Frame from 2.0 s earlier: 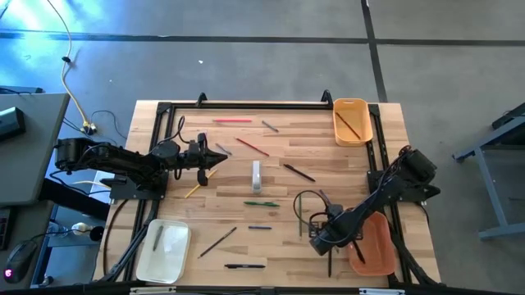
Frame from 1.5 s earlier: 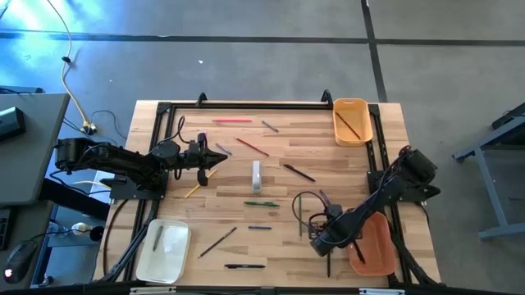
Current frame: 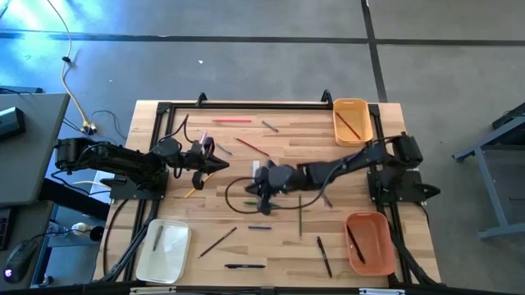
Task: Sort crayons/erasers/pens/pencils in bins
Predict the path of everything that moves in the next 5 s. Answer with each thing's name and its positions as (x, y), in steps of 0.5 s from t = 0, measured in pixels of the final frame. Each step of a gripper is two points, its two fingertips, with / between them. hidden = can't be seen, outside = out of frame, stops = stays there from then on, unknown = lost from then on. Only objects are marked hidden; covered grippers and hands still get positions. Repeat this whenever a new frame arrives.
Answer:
gray crayon: hidden hidden (227, 163) (227, 166) (236, 169) (229, 185) (204, 212) hidden hidden hidden hidden
robot's left gripper: (229, 166)/(229, 166) (231, 168)/(229, 173) (237, 164)/(235, 172) (240, 169)/(239, 171) (239, 168)/(239, 168) (235, 186)/(235, 187) (201, 218)/(201, 218) (175, 242)/(175, 242) (167, 247)/(168, 247) (167, 242)/(170, 244) (166, 242)/(167, 244)
robot's right gripper: (245, 188)/(245, 187) (234, 165)/(234, 164) (232, 163)/(232, 162) (232, 164)/(232, 163) (245, 163)/(247, 155) (265, 172)/(265, 172) (271, 172)/(271, 172) stops

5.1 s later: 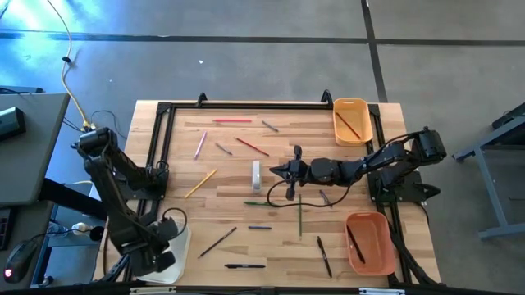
yellow pencil: (201, 184) (201, 184) (201, 184) (201, 184) (201, 184) (201, 183) (205, 184) (214, 187) (218, 194) (222, 200) (226, 207)
robot's left gripper: (167, 244)/(167, 245) (191, 229)/(191, 229) (216, 208)/(216, 208) (216, 187)/(217, 190) (208, 175)/(211, 181) (205, 175)/(207, 179) (210, 180)/(210, 180) (223, 183)/(223, 183) (225, 186)/(225, 186) (228, 192)/(228, 192) (231, 202)/(231, 202)
robot's right gripper: (269, 170)/(269, 170) (269, 167)/(269, 167) (269, 168)/(269, 168) (270, 169)/(270, 169) (270, 170)/(270, 170) (270, 170)/(270, 170) (270, 170)/(270, 170) (270, 170)/(270, 170) (269, 173)/(269, 173) (269, 180)/(269, 180) (269, 181)/(269, 181)

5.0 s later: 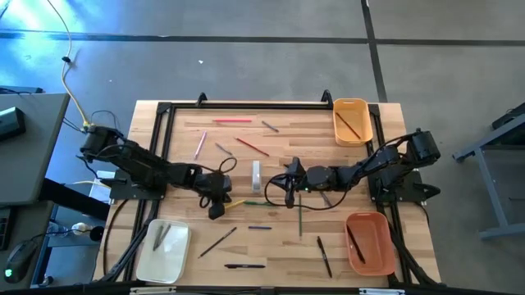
yellow pencil: (226, 207) (226, 207) (226, 207) (227, 208) (229, 209) (233, 208) (240, 207) (242, 205) (243, 204) stops
robot's left gripper: (231, 202)/(231, 202) (210, 210)/(210, 212) (206, 211)/(207, 217) (209, 211)/(209, 212) (211, 211)/(211, 212) (217, 212)/(217, 212) (222, 210)/(222, 210) (223, 208)/(223, 208) (224, 205)/(224, 205) (224, 204)/(224, 204) (225, 194)/(225, 194)
robot's right gripper: (269, 181)/(269, 181) (269, 181)/(269, 181) (269, 181)/(269, 181) (269, 180)/(269, 180) (263, 183)/(263, 183) (264, 202)/(265, 195) (262, 208)/(263, 201) (263, 205)/(263, 199) (257, 206)/(257, 201) stops

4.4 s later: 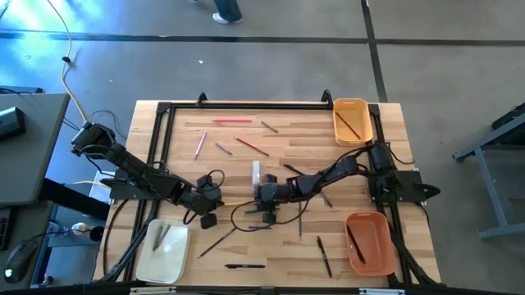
yellow pencil: (243, 203) (244, 200) (248, 199) (268, 189) hidden hidden hidden hidden hidden hidden (349, 125)
robot's left gripper: (224, 205)/(224, 205) (225, 196)/(225, 196) (222, 184)/(222, 184) (220, 181)/(220, 181) (221, 178)/(221, 178) (221, 179)/(221, 179) (221, 180)/(221, 180) (222, 179)/(222, 179) (223, 177)/(223, 177) (225, 167)/(225, 167) (218, 159)/(218, 159)
robot's right gripper: (259, 205)/(259, 203) (258, 204)/(259, 204) (263, 204)/(263, 204) (273, 195)/(273, 195) (333, 146)/(333, 146) (359, 125)/(359, 125) (353, 130)/(353, 130) (352, 131)/(353, 130) (349, 126)/(350, 125) (318, 123)/(318, 123) (286, 129)/(286, 129)

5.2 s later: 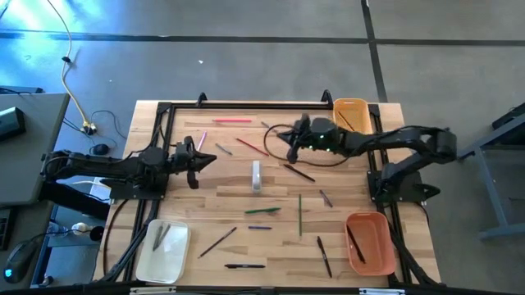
black pen: (299, 173) (299, 173) (299, 173) (302, 176) (309, 184) (316, 192) (320, 197) hidden hidden hidden hidden
robot's right gripper: (277, 136)/(277, 136) (281, 160)/(281, 159) (299, 176)/(303, 171) (302, 177)/(305, 172) (306, 175)/(307, 175) (313, 183)/(313, 183) (333, 213)/(333, 213) (365, 243)/(366, 243) (373, 236)/(374, 236) (364, 241)/(364, 241) (362, 244)/(368, 242)

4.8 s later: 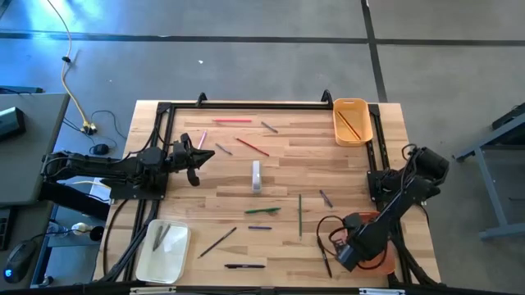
green pencil: (300, 216) (300, 216) (300, 216) (300, 216) (301, 215) (301, 213) hidden hidden (344, 119) stops
robot's right gripper: (360, 242)/(364, 241) (358, 241)/(363, 239) (316, 218)/(317, 218) (298, 213)/(303, 212) (300, 210)/(303, 210) (301, 208)/(301, 208) (302, 189)/(303, 189) (333, 133)/(333, 133) (344, 109)/(344, 109) (345, 116)/(346, 116) (345, 119)/(346, 119)

